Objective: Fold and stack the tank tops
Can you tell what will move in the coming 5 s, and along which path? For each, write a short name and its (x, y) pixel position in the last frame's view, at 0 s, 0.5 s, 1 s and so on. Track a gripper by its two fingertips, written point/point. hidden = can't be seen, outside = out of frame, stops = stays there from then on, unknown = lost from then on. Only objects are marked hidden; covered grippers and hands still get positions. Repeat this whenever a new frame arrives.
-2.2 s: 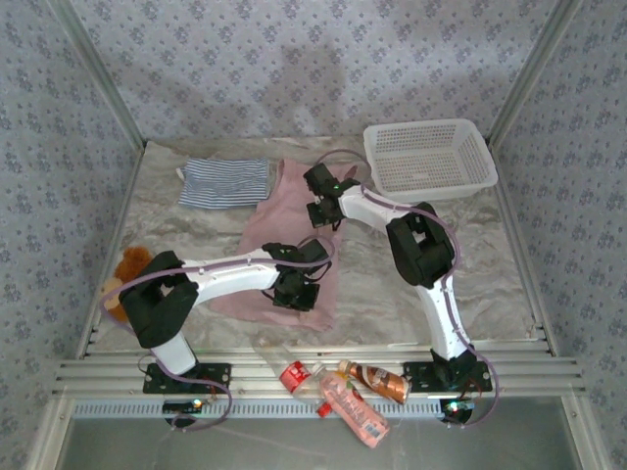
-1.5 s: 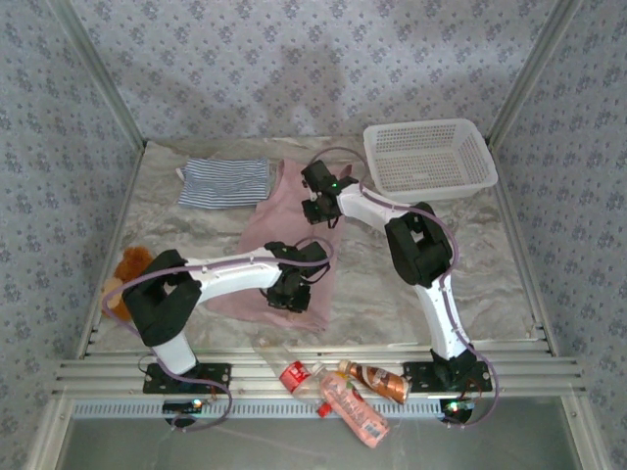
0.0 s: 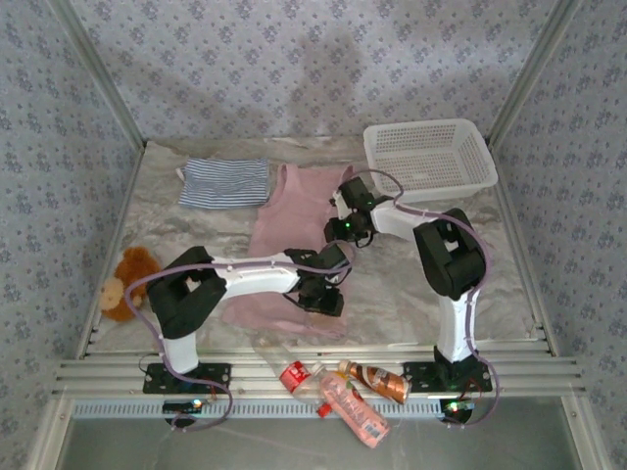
pink tank top: (297, 252) (315, 249) (316, 249) (316, 249) (316, 249) (316, 249) (316, 250) (321, 250) stops
robot's left gripper: (324, 311)/(335, 313) (331, 302)/(346, 304) (243, 293)/(259, 290) (242, 299)/(256, 296) (241, 304)/(253, 302) (243, 304)/(244, 304) (255, 299)/(255, 299) (274, 300)/(274, 300) (288, 307)/(288, 307) (295, 312)/(295, 312) (296, 312)/(306, 314)
robot's right gripper: (329, 238)/(339, 236) (341, 231)/(352, 229) (292, 210)/(307, 207) (270, 210)/(285, 207) (270, 210)/(283, 206) (274, 211)/(278, 209) (277, 206)/(279, 206) (288, 202)/(290, 202) (300, 205)/(303, 205) (311, 209)/(315, 210) (314, 204)/(322, 205)

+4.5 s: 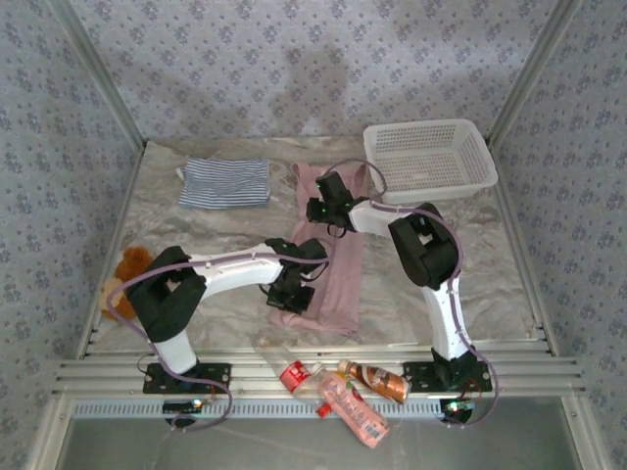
robot's left gripper: (295, 312)/(295, 312) (297, 312)/(306, 313) (291, 278)/(304, 277) (280, 214)/(292, 210) (293, 199)/(304, 195) (299, 193)/(310, 190) (298, 192)/(309, 189) (292, 192)/(305, 190) (289, 245)/(304, 242) (290, 307)/(305, 305) (286, 328)/(303, 326)
robot's right gripper: (311, 209)/(315, 210) (314, 204)/(322, 205) (315, 202)/(323, 203) (307, 249)/(313, 249) (290, 281)/(294, 278) (301, 296)/(304, 293) (315, 297)/(320, 293) (349, 317)/(354, 302) (363, 331)/(365, 313) (359, 331)/(361, 313) (354, 328)/(355, 316)

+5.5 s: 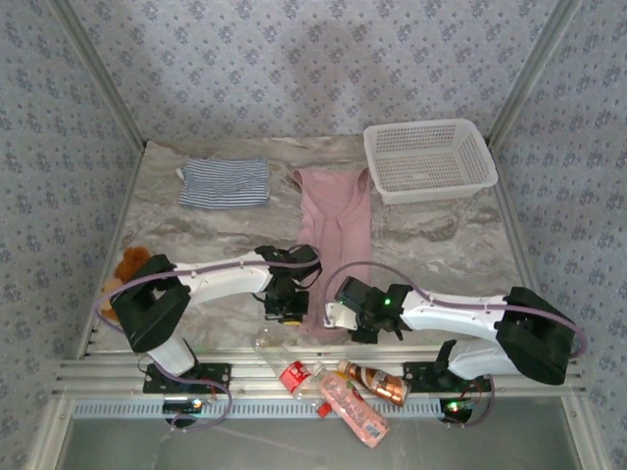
pink tank top: (333, 256) (334, 255) (331, 242) (330, 233) (330, 229) (330, 229) (329, 234) (327, 250) (325, 263) stops
robot's left gripper: (294, 322)/(295, 322) (286, 306)/(286, 306) (298, 245)/(298, 245) (303, 223)/(304, 223) (294, 210)/(305, 207) (282, 228)/(297, 224) (281, 261)/(297, 260) (284, 302)/(299, 301) (282, 265)/(297, 261) (288, 223)/(302, 219) (294, 213)/(306, 210)
robot's right gripper: (353, 328)/(353, 326) (347, 331)/(347, 329) (349, 273)/(349, 272) (351, 250)/(353, 246) (351, 227)/(356, 216) (351, 235)/(361, 223) (331, 271)/(343, 265) (335, 298)/(347, 291) (341, 301)/(354, 293) (344, 293)/(359, 286) (344, 291)/(358, 284)

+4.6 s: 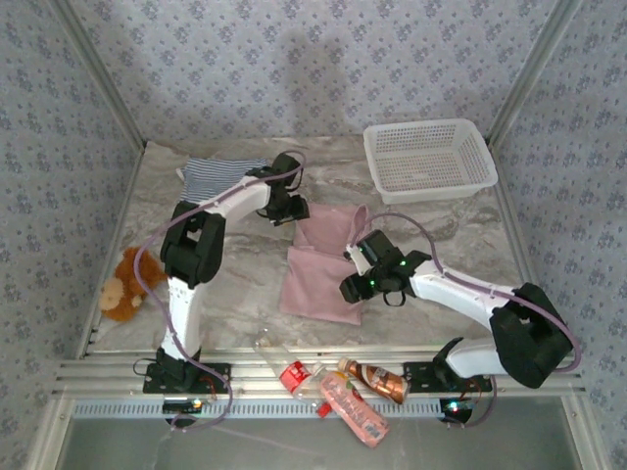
robot's left gripper: (289, 221)/(303, 218) (295, 213)/(306, 210) (309, 208)/(314, 207) (319, 209)/(321, 208) (320, 210)/(324, 210) (322, 203)/(335, 204) (316, 209)/(333, 211) (273, 283)/(291, 282) (277, 304)/(294, 302) (288, 305)/(288, 305) (279, 292)/(279, 292)
robot's right gripper: (345, 292)/(359, 285) (344, 290)/(358, 284) (344, 290)/(358, 283) (344, 291)/(358, 285) (343, 290)/(357, 284) (342, 283)/(356, 277) (340, 285)/(352, 273) (342, 319)/(345, 298) (346, 326)/(347, 306) (343, 315)/(343, 310) (333, 315)/(333, 313)

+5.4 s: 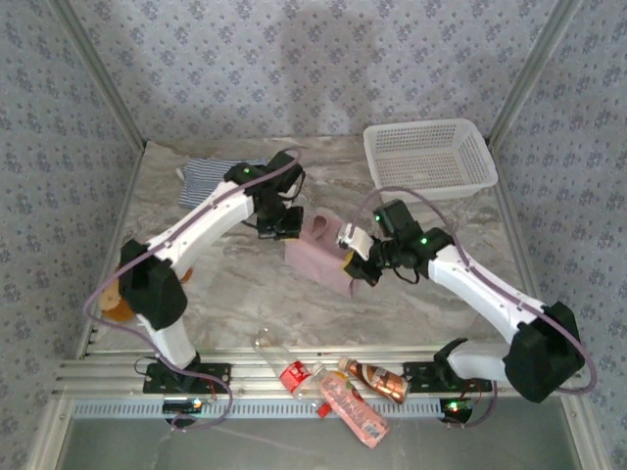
pink tank top: (328, 253) (330, 248) (334, 242) (335, 239) (337, 238) (342, 241) (335, 239) (302, 219) (274, 191) (256, 165) (253, 158)
robot's left gripper: (292, 238)/(292, 238) (312, 213)/(313, 213) (306, 208)/(320, 207) (277, 217)/(298, 215) (297, 225)/(315, 224) (315, 229)/(321, 228) (311, 229)/(311, 229) (279, 205)/(279, 205) (254, 162)/(255, 162) (239, 143)/(240, 143) (236, 136)/(236, 136)
robot's right gripper: (343, 269)/(344, 268) (361, 243)/(362, 242) (370, 229)/(377, 223) (376, 229)/(390, 223) (370, 252)/(387, 249) (370, 252)/(387, 250) (368, 253)/(385, 252) (355, 233)/(371, 234) (340, 227)/(356, 227) (336, 225)/(351, 225) (334, 225)/(349, 225)

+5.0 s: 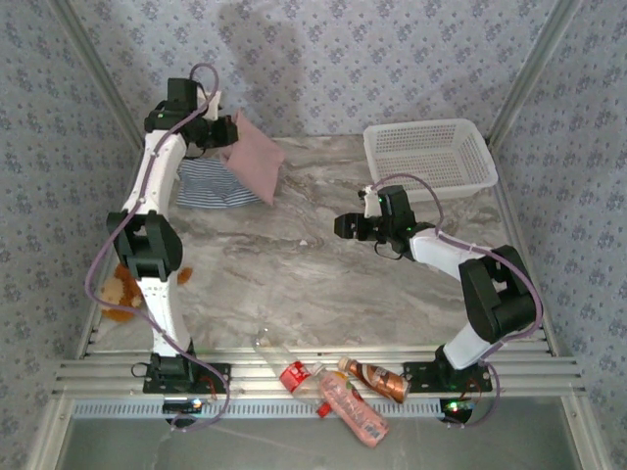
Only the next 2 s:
pink tank top: (253, 158) (240, 177) (236, 182) stops
robot's left gripper: (235, 137)/(236, 136) (208, 168)/(209, 168) (194, 184)/(205, 180) (175, 188)/(196, 181) (184, 249)/(214, 241)
robot's right gripper: (334, 225)/(349, 225) (333, 228)/(348, 228) (332, 230)/(347, 231) (363, 213)/(383, 213) (412, 217)/(445, 221)

